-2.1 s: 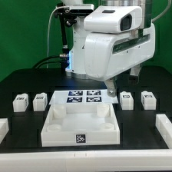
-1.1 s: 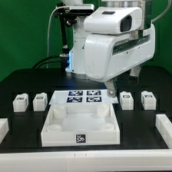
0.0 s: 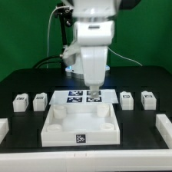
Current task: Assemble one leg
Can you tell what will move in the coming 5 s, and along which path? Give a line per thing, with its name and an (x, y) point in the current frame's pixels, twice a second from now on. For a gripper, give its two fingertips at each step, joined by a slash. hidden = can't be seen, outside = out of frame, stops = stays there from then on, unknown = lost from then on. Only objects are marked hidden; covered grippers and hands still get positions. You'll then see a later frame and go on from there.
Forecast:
white square tabletop: (81, 124) (81, 124) (81, 126) (83, 128) (84, 129) (115, 132) (128, 136) stops
gripper: (91, 98)/(89, 87) (80, 117)/(79, 105) (80, 115)/(79, 108) (79, 113)/(79, 111) (81, 113)/(81, 111) (109, 116)/(108, 115) (120, 120)/(119, 119) (120, 123)/(118, 117) (120, 127)/(118, 114) (119, 120)/(117, 108) (126, 94)/(134, 86)

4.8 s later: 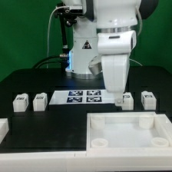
white table leg with tags: (149, 101) (149, 101) (149, 101) (149, 101) (149, 101) (149, 101) (149, 101) (149, 100) (151, 100) (154, 92) (154, 77)
gripper: (121, 102)/(123, 92) (132, 91)/(147, 84) (135, 91)/(158, 85) (140, 90)/(164, 86) (139, 92)/(163, 89) (143, 93)/(166, 90) (141, 99)/(164, 97) (147, 100)/(159, 98) (148, 99)/(158, 99) (149, 90)/(160, 88) (147, 64)/(159, 62)

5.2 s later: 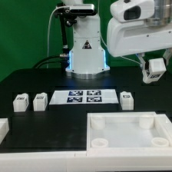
white table leg with tags: (154, 70) (170, 69) (170, 81) (166, 105) (163, 117) (162, 121) (161, 123) (161, 124) stops
gripper: (147, 68)/(160, 66) (165, 61)/outside (166, 64)/outside (159, 98)/outside (155, 110)/(170, 107) (153, 111)/(167, 108) (153, 114)/(167, 111) (153, 118)/(168, 115) (147, 120)/outside (144, 121)/outside (154, 106)/outside

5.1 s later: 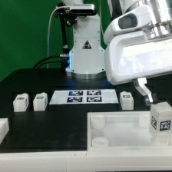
gripper: (156, 104)/outside (145, 119)/outside (147, 119)/outside (151, 117)/(168, 115) (150, 114)/(162, 118) (157, 112)/(165, 118) (146, 116)/outside (146, 119)/outside (154, 118)/(170, 118) (150, 117)/(159, 122) (148, 115)/(161, 124)

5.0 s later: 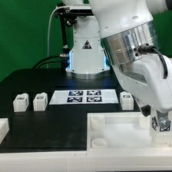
gripper: (148, 115)/(161, 124) (144, 116)/outside (146, 121)/outside (154, 119)/(170, 119) (156, 118)/(166, 122) (153, 118)/(166, 122) (141, 121)/outside (146, 125)/outside (154, 121)/(170, 119) (149, 121)/(164, 123) (154, 118)/(159, 124)

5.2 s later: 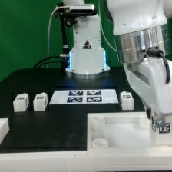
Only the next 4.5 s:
gripper: (153, 118)/(158, 124) (149, 116)/outside (140, 121)/outside (149, 123)/(168, 122) (157, 121)/(170, 125) (164, 121)/(166, 127) (162, 119)/(166, 130) (150, 118)/outside (143, 121)/outside (153, 121)/(168, 124)

